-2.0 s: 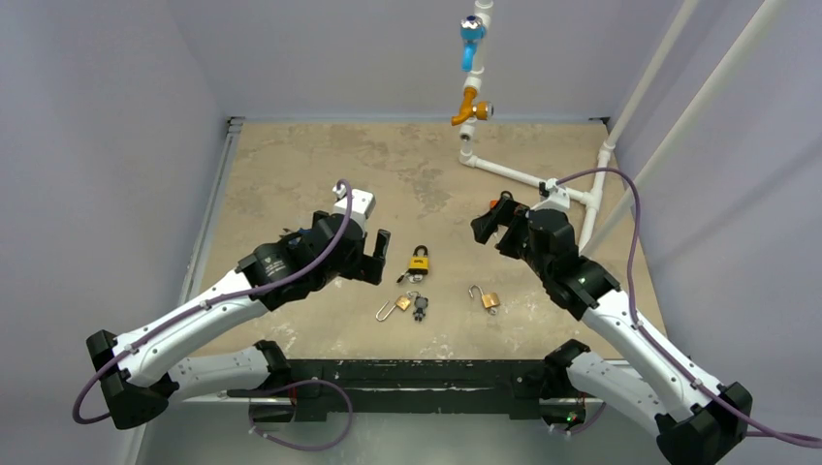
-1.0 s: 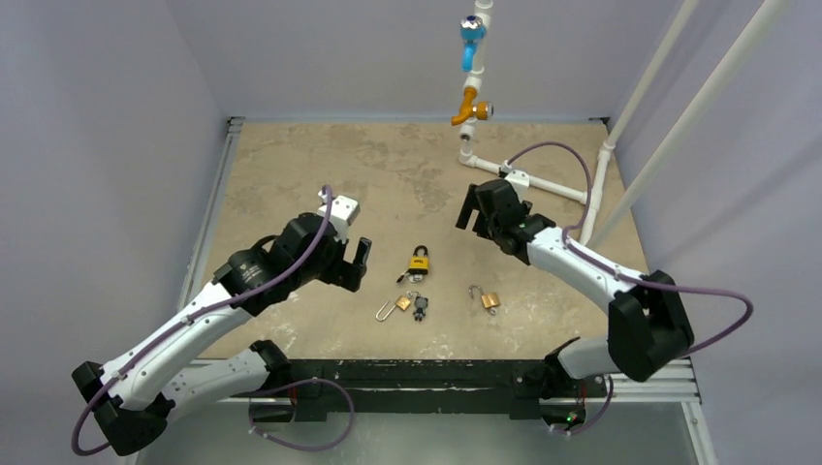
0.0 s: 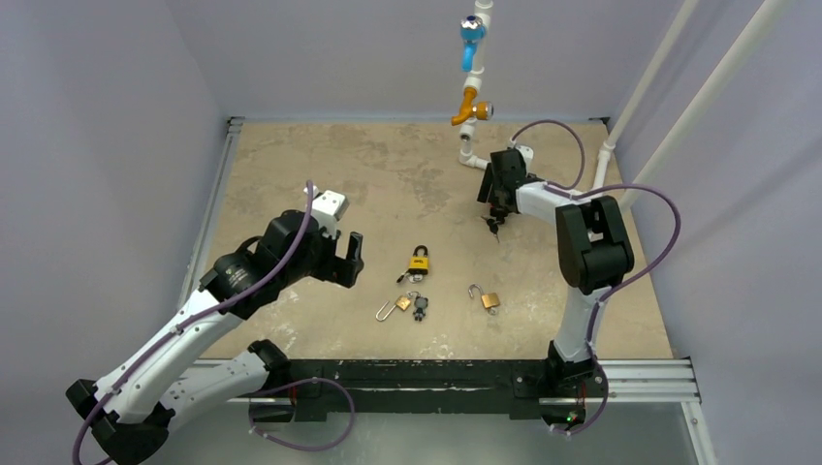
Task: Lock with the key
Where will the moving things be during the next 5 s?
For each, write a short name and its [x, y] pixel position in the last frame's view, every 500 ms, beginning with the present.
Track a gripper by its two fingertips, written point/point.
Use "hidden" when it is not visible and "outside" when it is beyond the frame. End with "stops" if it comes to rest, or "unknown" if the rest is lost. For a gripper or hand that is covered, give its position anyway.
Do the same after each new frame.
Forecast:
orange padlock: hidden hidden hidden hidden hidden [412, 254] [401, 284] [400, 295] [403, 297] [406, 287] [409, 276]
black-headed keys: [493, 227] [493, 227] [492, 227] [471, 232] [439, 249] [431, 280] [425, 310] [430, 319] [435, 313] [438, 307] hidden
robot's left gripper: [325, 249]/[362, 264] [325, 249]/[361, 262] [327, 250]/[363, 263] [328, 249]/[364, 263] [339, 248]/[371, 266] [356, 237]/[377, 269] [367, 260]/[374, 288] [379, 284]/[379, 299] [384, 296]/[384, 297] [390, 285]/[390, 285] [390, 271]/[390, 271]
robot's right gripper: [488, 197]/[512, 204] [488, 200]/[505, 205] [488, 204]/[505, 209] [484, 210]/[498, 213] [425, 229]/[437, 228] [415, 263]/[418, 257] [406, 303]/[403, 295] [408, 307]/[403, 297] [409, 311]/[405, 301] [399, 291]/[402, 272] [416, 273]/[426, 243]

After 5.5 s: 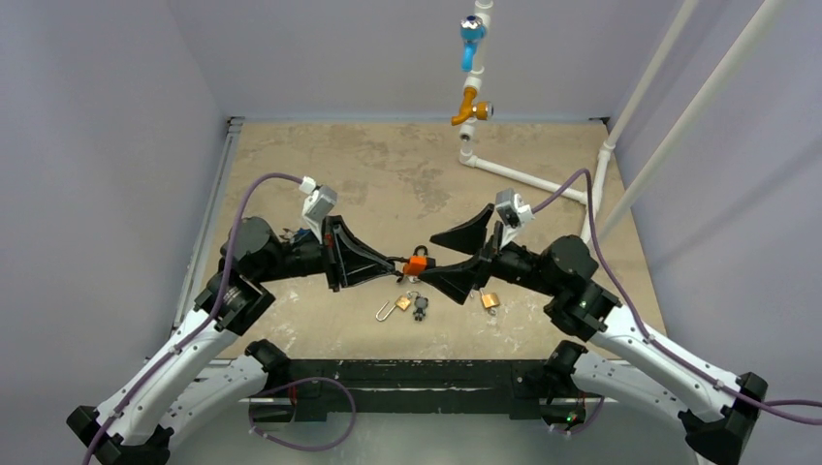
robot's right gripper: [420, 272]/[429, 240] [416, 274]/[420, 247] [415, 268]/[415, 254] [417, 268]/[417, 263] [416, 274]/[416, 269] [414, 278]/[413, 273] [412, 280]/[411, 275] stops

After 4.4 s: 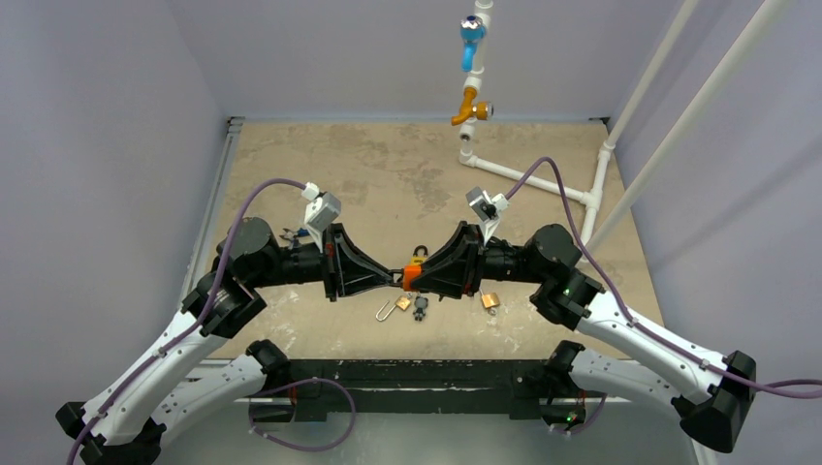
orange padlock: [410, 277] [410, 279] [410, 279] [410, 280] [409, 282] [407, 283] [404, 285] [399, 286] [395, 286] [395, 288] [383, 287]
black-headed keys: [441, 295] [441, 297] [441, 297] [441, 298] [441, 299] [441, 301] [435, 293] [425, 283] stops
robot's left gripper: [395, 279]/[395, 279] [395, 280]/[395, 280] [396, 281]/[396, 281] [396, 283]/[396, 283] [396, 283]/[396, 283] [399, 285]/[400, 288] [398, 286]/[398, 286] [388, 288]/[388, 288] [384, 289]/[384, 289] [384, 289]/[384, 289] [376, 291]/[376, 291]
robot's right gripper: [408, 282]/[407, 277] [407, 283]/[407, 278] [406, 284]/[406, 279] [406, 285]/[405, 280] [405, 286]/[405, 281] [402, 287]/[402, 282] [405, 295]/[406, 263] [428, 289]/[430, 255] [416, 291]/[416, 273] [416, 284]/[416, 284] [425, 284]/[425, 284]

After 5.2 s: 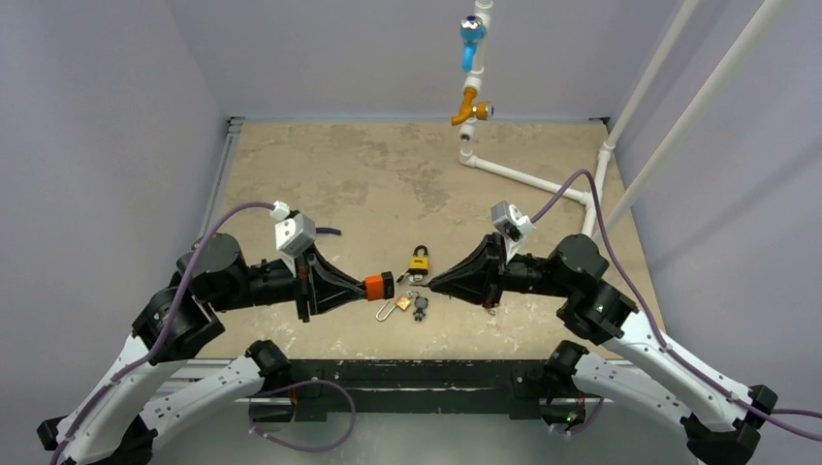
orange padlock: [376, 286] [380, 237] [407, 202] [426, 198] [429, 206] stops
black-headed keys: [426, 286] [439, 233] [453, 201] [450, 194] [447, 199] [446, 206] [446, 206] [446, 206] [446, 206] [446, 206] hidden
robot's left gripper: [367, 289]/[367, 289] [373, 241]/[373, 241] [404, 203]/[404, 203] [424, 196]/[424, 196] [415, 200]/[432, 192] [379, 189]/[405, 182] [354, 249]/[380, 248] [352, 255]/[377, 256] [352, 256]/[377, 257] [350, 258]/[376, 259] [362, 241]/[381, 248]
robot's right gripper: [431, 282]/[431, 282] [438, 223]/[438, 223] [453, 192]/[453, 192] [447, 182]/[447, 182] [437, 183]/[452, 193] [436, 186]/[462, 195] [412, 253]/[441, 255] [406, 258]/[436, 260] [407, 265]/[430, 264] [413, 268]/[428, 266] [403, 255]/[415, 246]

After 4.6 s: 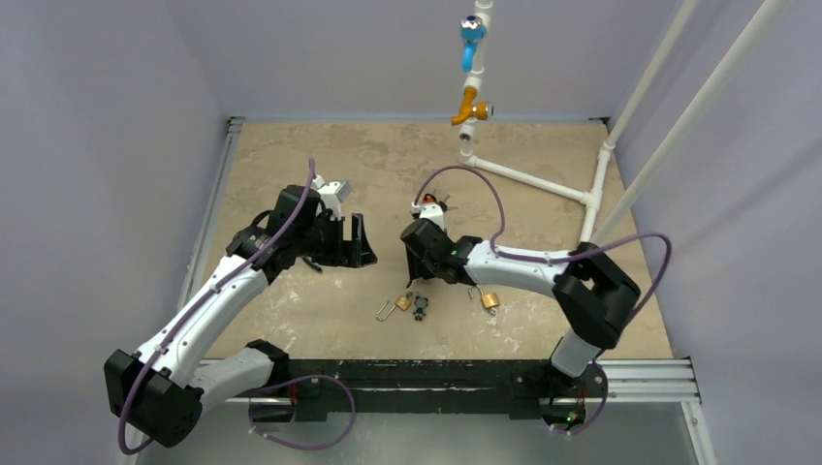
yellow padlock: hidden hidden [402, 254] [399, 259] [398, 256] [397, 240] [397, 207] [398, 194] stops
yellow padlock's keys: [411, 283] [411, 286] [411, 290] [411, 293] [413, 287] [418, 262] [419, 221] [422, 204] [425, 193] [426, 194] [426, 202]
robot's left gripper: [350, 257]/[375, 259] [364, 236]/[380, 242] [376, 244]/[384, 247] [381, 252]/[385, 253] [385, 257]/[385, 257] [387, 246]/[387, 246] [377, 208]/[377, 208] [375, 185]/[375, 185] stops
robot's right gripper: [415, 267]/[429, 264] [402, 258]/[412, 247] [400, 273]/[407, 258] [398, 277]/[405, 261] [398, 278]/[405, 262] [391, 269]/[409, 236] [418, 224]/[415, 193] [420, 210]/[412, 175] [410, 196]/[409, 167] [395, 215]/[393, 188] [399, 211]/[395, 188]

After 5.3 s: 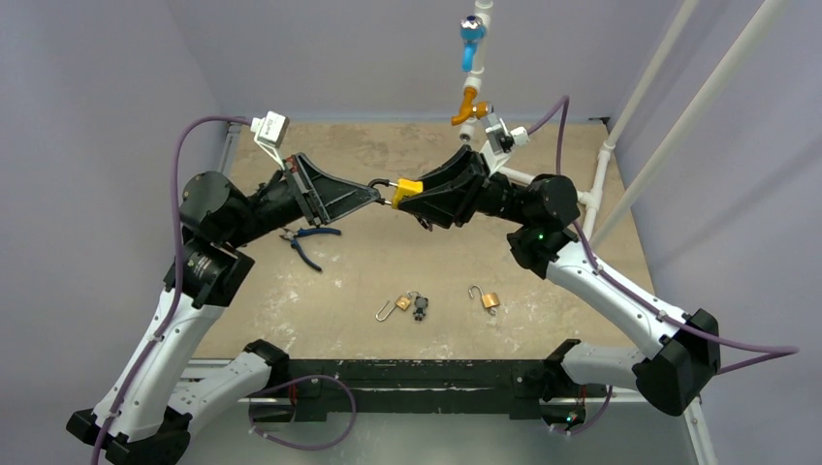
yellow padlock: [401, 193] [398, 209] [402, 227] [400, 231] [398, 234] [396, 236] [393, 240] [393, 239] [393, 235] [396, 227] [396, 217]
yellow padlock's keys: [425, 221] [427, 233] [433, 248] [431, 250] [429, 253] [426, 256] [422, 260] [416, 263] [409, 265] [414, 255] [415, 245]
robot's left gripper: [376, 191]/[376, 191] [362, 211]/[369, 217] [367, 229]/[371, 237] [376, 231]/[376, 232] [376, 235]/[376, 235] [377, 239]/[377, 239] [379, 242]/[379, 242] [381, 236]/[381, 236] [381, 228]/[381, 228] [382, 226]/[382, 226] [388, 220]/[388, 220]
robot's right gripper: [399, 201]/[398, 194] [399, 218]/[398, 210] [405, 234]/[402, 226] [402, 239]/[400, 231] [398, 242]/[396, 235] [397, 245]/[394, 239] [388, 250]/[386, 244] [385, 259]/[382, 252] [380, 254]/[380, 248] [392, 235]/[392, 229] [392, 228]/[392, 223]

